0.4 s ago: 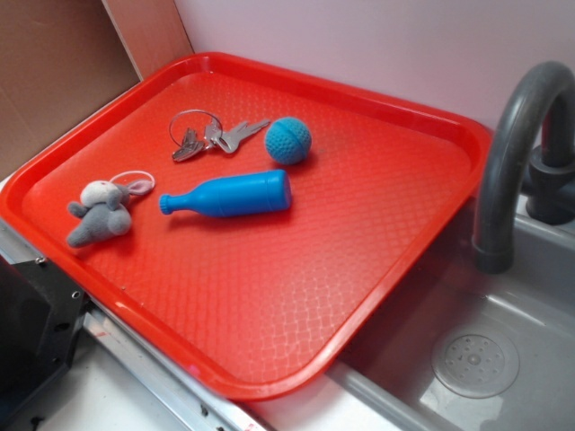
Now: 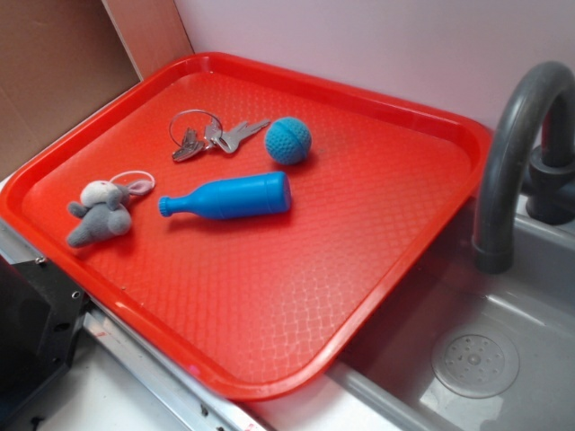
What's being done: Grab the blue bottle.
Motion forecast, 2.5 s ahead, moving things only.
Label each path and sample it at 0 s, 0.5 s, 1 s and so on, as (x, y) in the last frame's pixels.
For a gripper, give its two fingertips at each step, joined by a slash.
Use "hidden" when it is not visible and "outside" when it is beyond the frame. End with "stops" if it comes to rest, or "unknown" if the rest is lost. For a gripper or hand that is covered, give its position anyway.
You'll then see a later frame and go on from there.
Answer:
robot's right gripper: outside (24, 38)/(56, 61) (148, 87)/(167, 131) (219, 138)/(237, 186) (237, 165)/(254, 215) (254, 189)/(267, 229)

